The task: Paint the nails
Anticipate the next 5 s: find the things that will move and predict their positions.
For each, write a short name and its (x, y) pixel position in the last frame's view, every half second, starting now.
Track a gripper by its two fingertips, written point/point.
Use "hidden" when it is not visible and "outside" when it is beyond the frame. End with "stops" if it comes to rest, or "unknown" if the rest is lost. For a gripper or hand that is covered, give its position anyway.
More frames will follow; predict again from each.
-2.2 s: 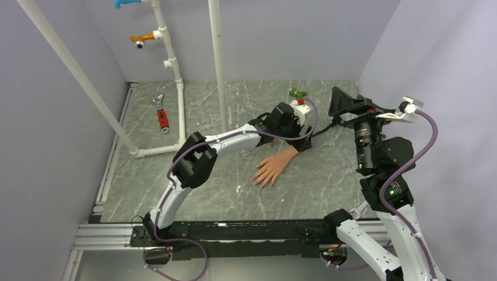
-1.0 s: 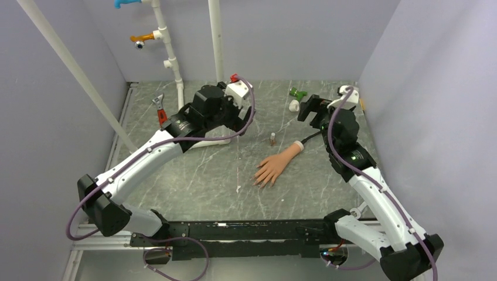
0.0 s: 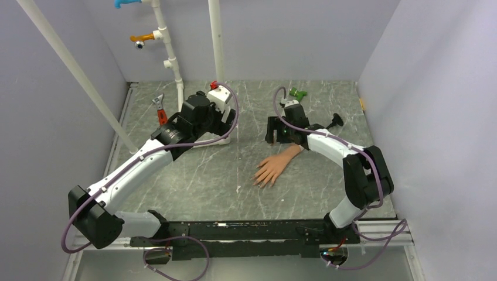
nail polish bottle with white cap: (273, 139) (273, 139) hidden hidden hidden hidden (249, 144) (246, 142) (240, 140) (234, 144) (233, 141)
robot's left gripper: (210, 111)/(231, 122) (207, 108)/(228, 119) (207, 107)/(228, 119) (206, 107)/(227, 119) (206, 108)/(227, 120) (207, 108)/(227, 120) (205, 107)/(222, 124) (209, 116)/(218, 138) (219, 125)/(219, 145) (227, 127)/(227, 145) (228, 135)/(228, 147)
robot's right gripper: (266, 139)/(282, 138) (265, 141)/(279, 139) (266, 139)/(277, 138) (266, 140)/(275, 139) (270, 143)/(275, 142) (271, 143)/(274, 142) (253, 145)/(256, 143) (241, 151)/(242, 147) (236, 148)/(236, 144) (230, 153)/(229, 149) (228, 149)/(228, 145)

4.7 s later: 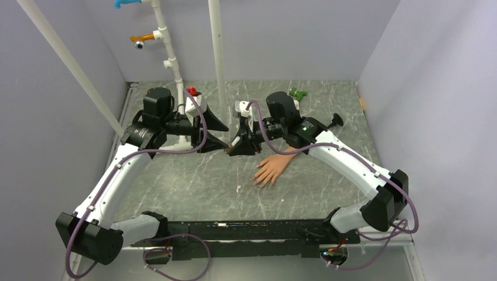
robot's left gripper: (228, 130)/(228, 146) (229, 137)/(229, 146) (230, 142)/(230, 146) (231, 142)/(231, 146) (229, 139)/(229, 143) (229, 137)/(230, 141) (229, 137)/(230, 141) (229, 138)/(229, 142) (229, 136)/(229, 144) (229, 137)/(230, 145) (230, 140)/(231, 144)
robot's right gripper: (229, 153)/(229, 148) (228, 149)/(228, 145) (229, 149)/(229, 145) (227, 154)/(227, 138) (238, 153)/(240, 139) (234, 148)/(235, 138) stops

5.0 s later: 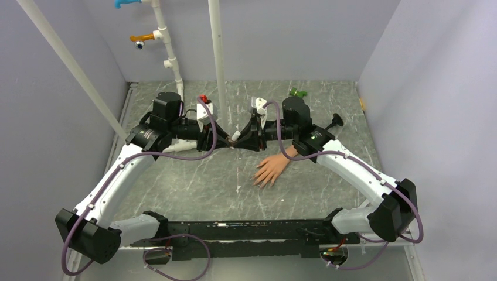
robot's right gripper: (233, 145)/(234, 140) (234, 148)/(236, 134) (245, 136)/(257, 121) (257, 133)/(276, 124) (249, 126)/(265, 125) (240, 119)/(257, 122) (236, 131)/(247, 133) (232, 133)/(243, 135) (236, 128)/(249, 127) (232, 128)/(241, 125) (232, 128)/(234, 126)

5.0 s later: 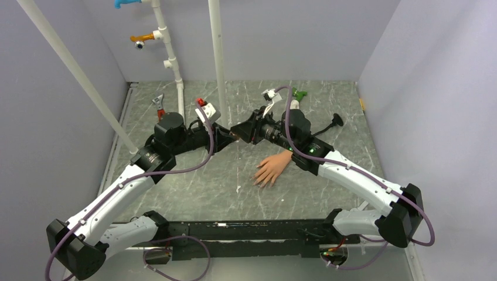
nail polish bottle with white cap: (235, 134) (237, 139) (240, 145) (239, 141) (237, 133) (237, 132) (237, 135) (238, 141) (240, 148) (240, 148) (235, 135)
robot's left gripper: (233, 134)/(236, 137) (235, 139)/(237, 143) (238, 147)/(239, 151) (237, 143)/(238, 148) (234, 135)/(235, 139) (234, 135)/(235, 139) (234, 135)/(235, 139) (236, 143)/(237, 148) (238, 153)/(238, 157) (238, 153)/(238, 158) (234, 137)/(236, 141)
robot's right gripper: (231, 128)/(234, 126) (233, 134)/(235, 132) (230, 144)/(234, 135) (229, 141)/(238, 125) (229, 135)/(237, 123) (229, 131)/(234, 124) (231, 128)/(233, 126) (232, 138)/(233, 135) (232, 150)/(233, 146) (232, 161)/(233, 139) (234, 139)/(244, 122)

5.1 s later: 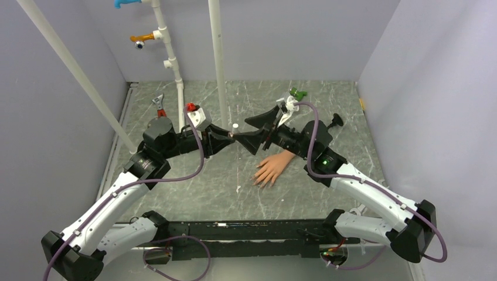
robot's left gripper: (233, 135)/(234, 139) (230, 131)/(232, 134) (230, 132)/(232, 136) (230, 133)/(232, 137) (230, 133)/(232, 137) (230, 133)/(232, 137) (233, 141)/(235, 145) (235, 149)/(236, 153) (233, 139)/(234, 143) (228, 131)/(230, 135) (227, 131)/(230, 135)
robot's right gripper: (234, 134)/(245, 120) (231, 126)/(242, 117) (228, 124)/(235, 118) (225, 125)/(232, 120) (225, 125)/(231, 121) (227, 125)/(230, 123) (230, 134)/(232, 131) (229, 143)/(230, 139) (225, 144)/(234, 129) (226, 124)/(235, 118) (222, 120)/(225, 118)

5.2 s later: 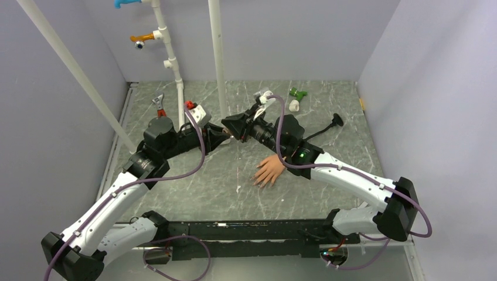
nail polish bottle with white cap: (228, 128) (232, 136) (236, 139) (237, 140) (236, 138) (235, 136) (235, 135) (234, 134) (234, 133) (234, 136) (236, 140)
robot's left gripper: (227, 131)/(229, 135) (231, 139)/(233, 142) (235, 148)/(236, 152) (235, 145)/(236, 148) (233, 140)/(235, 143) (233, 139)/(234, 143) (232, 139)/(234, 142) (232, 138)/(234, 141) (232, 136)/(233, 140) (232, 138)/(234, 142) (235, 145)/(236, 149)
robot's right gripper: (222, 120)/(226, 118) (225, 130)/(227, 126) (228, 141)/(229, 137) (227, 143)/(235, 127) (228, 128)/(239, 118) (224, 131)/(235, 123) (224, 131)/(234, 125) (227, 128)/(235, 124) (228, 127)/(232, 125) (229, 131)/(232, 128) (231, 140)/(233, 136)

